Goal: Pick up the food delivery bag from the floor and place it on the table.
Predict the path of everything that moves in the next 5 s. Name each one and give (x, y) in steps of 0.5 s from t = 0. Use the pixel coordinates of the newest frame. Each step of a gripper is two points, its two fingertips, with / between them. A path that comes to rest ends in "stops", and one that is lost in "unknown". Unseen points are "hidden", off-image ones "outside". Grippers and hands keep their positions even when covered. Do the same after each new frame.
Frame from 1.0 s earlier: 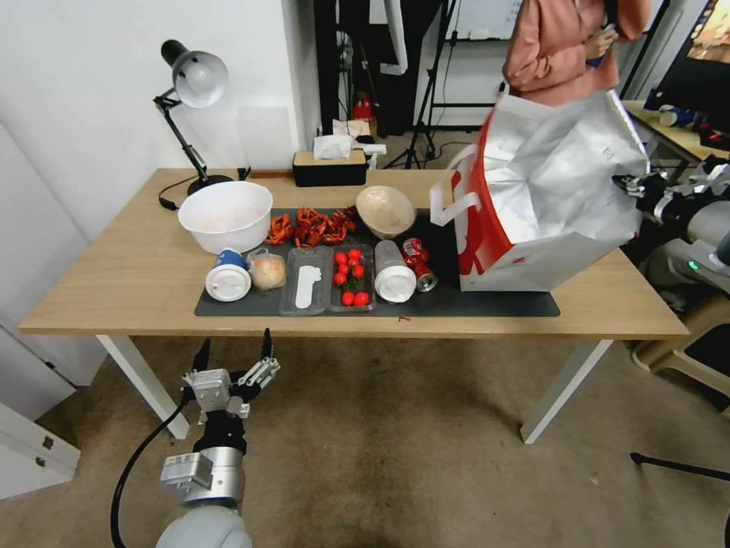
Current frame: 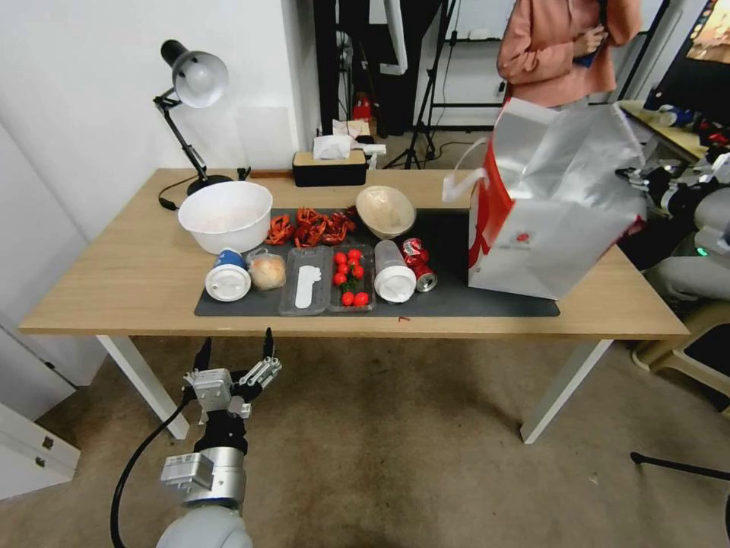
robot's left gripper: (213, 339)/(270, 329) (211, 339)/(268, 328) (208, 337)/(266, 326) (206, 335)/(264, 324) (207, 331)/(265, 320) (205, 331)/(265, 320) (207, 334)/(267, 324) (221, 337)/(279, 330) (236, 343)/(293, 340) stops
robot's right gripper: (626, 181)/(620, 172) (632, 186)/(609, 157) (642, 184)/(606, 149) (656, 151)/(608, 129) (658, 111)/(591, 111) (615, 149)/(543, 155) (599, 251)/(527, 251) (584, 321)/(516, 314) (556, 341)/(492, 337) (542, 346)/(480, 344) (541, 346)/(479, 345)

